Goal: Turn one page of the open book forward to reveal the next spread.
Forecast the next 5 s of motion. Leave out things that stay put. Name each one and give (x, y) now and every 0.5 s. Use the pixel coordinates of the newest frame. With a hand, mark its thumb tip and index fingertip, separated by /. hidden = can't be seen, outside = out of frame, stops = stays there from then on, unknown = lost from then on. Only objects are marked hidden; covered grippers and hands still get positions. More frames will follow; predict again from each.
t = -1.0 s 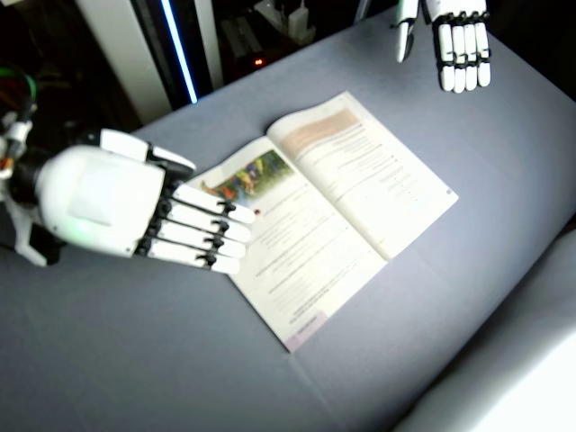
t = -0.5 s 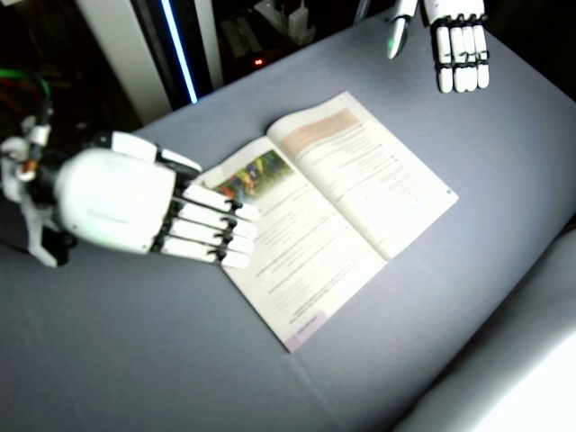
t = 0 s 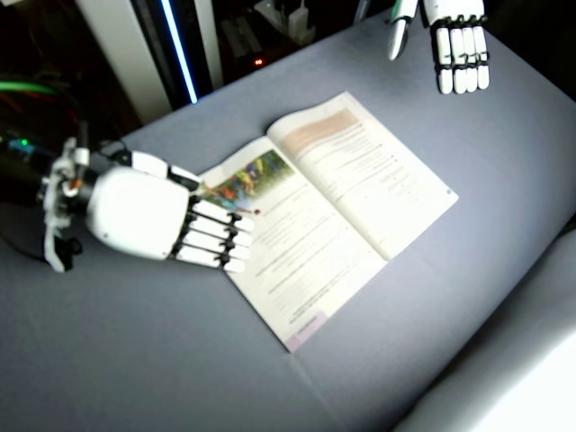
open book: (318, 212) (318, 212) (318, 212) (318, 212) (318, 212) (318, 212) (332, 207) (350, 201) stops
left robot hand: (200, 184)/(253, 226) (210, 180)/(261, 223) (229, 169)/(279, 211) (215, 176)/(268, 220) (206, 186)/(256, 233) (241, 171)/(286, 210) (275, 134)/(320, 158) (310, 91)/(355, 98) (314, 79)/(356, 85) (312, 95)/(347, 100) (329, 102)/(369, 107)
right robot hand: (392, 58)/(446, 92) (392, 58)/(446, 92) (393, 58)/(447, 91) (394, 58)/(448, 91) (394, 58)/(449, 91) (393, 58)/(448, 92) (399, 56)/(459, 88) (405, 54)/(474, 83) (415, 52)/(486, 79) (413, 52)/(485, 79) (415, 46)/(491, 72)

